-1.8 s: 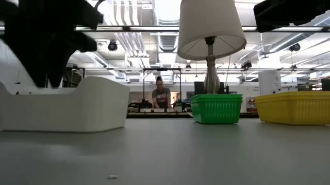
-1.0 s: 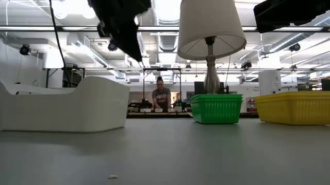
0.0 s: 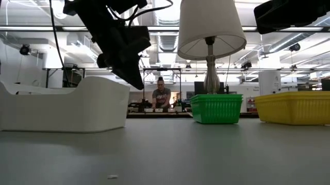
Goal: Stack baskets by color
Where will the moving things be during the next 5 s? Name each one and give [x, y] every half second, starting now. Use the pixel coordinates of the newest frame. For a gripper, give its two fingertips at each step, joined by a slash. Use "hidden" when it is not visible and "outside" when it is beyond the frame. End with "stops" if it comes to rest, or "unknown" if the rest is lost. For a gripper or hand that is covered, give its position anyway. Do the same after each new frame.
white plastic basket with handle slots: [63, 104] [62, 104] [59, 103] [60, 104] [61, 104] [61, 104] [61, 104] [61, 104] [61, 104] [61, 104] [56, 103]
robot's left gripper: [139, 87]/[140, 87] [139, 91]/[140, 91] [133, 92]/[133, 92] [109, 89]/[109, 88] [76, 61]/[76, 61] [98, 44]/[98, 44] [81, 53]/[81, 53] [96, 55]/[96, 55] [110, 71]/[128, 62] [102, 91]/[123, 86] [90, 107]/[111, 103]
robot's right gripper: [260, 21]/[260, 21] [260, 22]/[260, 22] [260, 22]/[260, 22] [260, 22]/[260, 22] [260, 23]/[260, 23] [260, 21]/[260, 21] [261, 26]/[261, 26] [262, 22]/[262, 22] [264, 23]/[264, 23] stops

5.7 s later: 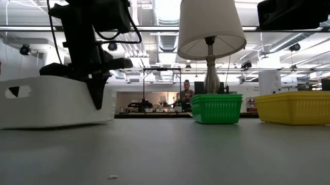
white plastic basket with handle slots: [48, 102] [77, 68] [91, 47] [87, 60] [85, 78] [86, 81] [86, 84] [84, 95] [84, 96] [84, 97] [87, 99]
robot's left gripper: [96, 107]/[97, 107] [104, 76]/[104, 76] [96, 45]/[96, 45] [86, 63]/[86, 63] [85, 78]/[85, 78] [86, 89]/[86, 89] [88, 82]/[88, 82] [87, 82]/[85, 83] [108, 59]/[107, 57] [83, 96]/[83, 96] [85, 104]/[85, 104]
robot's right gripper: [265, 26]/[265, 26] [265, 26]/[265, 26] [265, 25]/[265, 25] [263, 21]/[263, 21] stops

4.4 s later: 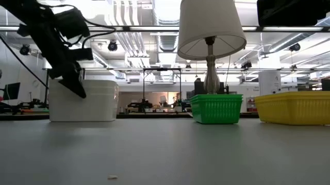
robot's left gripper: [83, 94]/[83, 95] [76, 106]/[76, 106] [106, 87]/[106, 87] [130, 52]/[130, 52] [102, 17]/[102, 17] [89, 34]/[89, 34] [87, 36]/[87, 35] [88, 43]/[88, 43] [89, 52]/[89, 52] [90, 65]/[89, 65] [87, 85]/[87, 85]
robot's right gripper: [263, 21]/[263, 21] [263, 19]/[262, 19] [263, 19]/[263, 19] [263, 19]/[263, 19] [236, 32]/[236, 32] [241, 36]/[240, 36] [256, 25]/[256, 25] [268, 18]/[268, 18] [266, 32]/[266, 32] stops

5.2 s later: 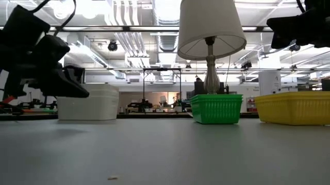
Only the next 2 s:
robot's left gripper: [85, 94]/[85, 94] [79, 112]/[79, 112] [73, 125]/[73, 125] [79, 119]/[79, 119] [84, 113]/[83, 113]

